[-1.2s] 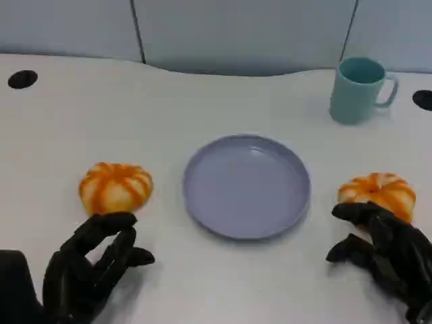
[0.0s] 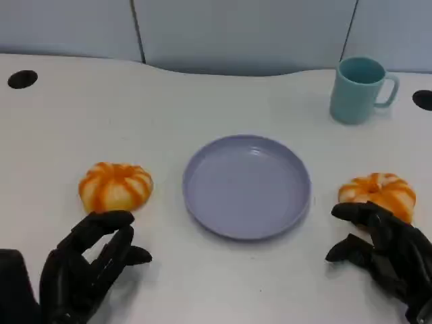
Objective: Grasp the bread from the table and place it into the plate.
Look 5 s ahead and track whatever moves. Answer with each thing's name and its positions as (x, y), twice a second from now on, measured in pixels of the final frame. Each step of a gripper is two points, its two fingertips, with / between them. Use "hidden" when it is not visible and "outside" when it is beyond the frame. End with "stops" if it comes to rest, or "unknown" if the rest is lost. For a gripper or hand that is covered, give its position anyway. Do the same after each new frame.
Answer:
orange striped bread roll: (116, 189) (116, 189) (116, 189) (116, 189) (116, 189) (116, 189) (118, 188) (118, 189) (117, 178) (116, 158) (159, 129)
left gripper: (150, 258)/(131, 228) (139, 243)/(137, 192) (129, 228)/(143, 156) (122, 221)/(144, 147) (116, 216)/(138, 155) (111, 213)/(129, 160) (114, 212)/(135, 168) (116, 212)/(135, 173) (113, 201)/(130, 164) (109, 184)/(124, 147) (153, 156)/(165, 119)
right gripper: (327, 259)/(333, 212) (323, 258)/(329, 211) (320, 257)/(325, 210) (319, 258)/(325, 211) (320, 261)/(326, 213) (322, 263)/(328, 216) (326, 267)/(332, 219) (331, 268)/(338, 219) (332, 267)/(340, 219) (331, 266)/(338, 218) (329, 264)/(336, 216)

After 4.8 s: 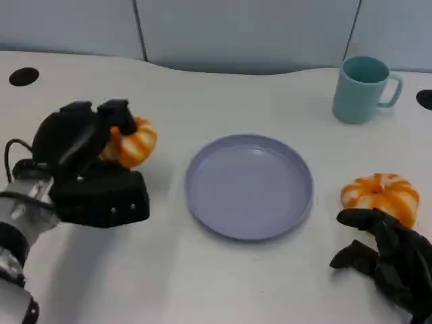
orange striped bread roll: (125, 142) (205, 134) (249, 158) (250, 176) (252, 187) (255, 193) stops
left gripper: (118, 168)/(130, 132) (196, 161)/(213, 124) (234, 182)/(261, 146) (233, 196)/(270, 153) (230, 189)/(260, 139) (224, 169)/(238, 109) (200, 135)/(175, 97) (179, 214)/(147, 165) (167, 252)/(140, 203) (166, 258)/(143, 211) (166, 264)/(146, 219)
right gripper: (331, 265)/(338, 217) (329, 264)/(336, 216) (329, 265)/(336, 217) (329, 266)/(335, 218) (328, 266)/(334, 218) (326, 264)/(333, 217) (324, 263)/(331, 215) (324, 264)/(331, 216) (323, 264)/(329, 217) (325, 263)/(332, 215) (328, 261)/(334, 214)

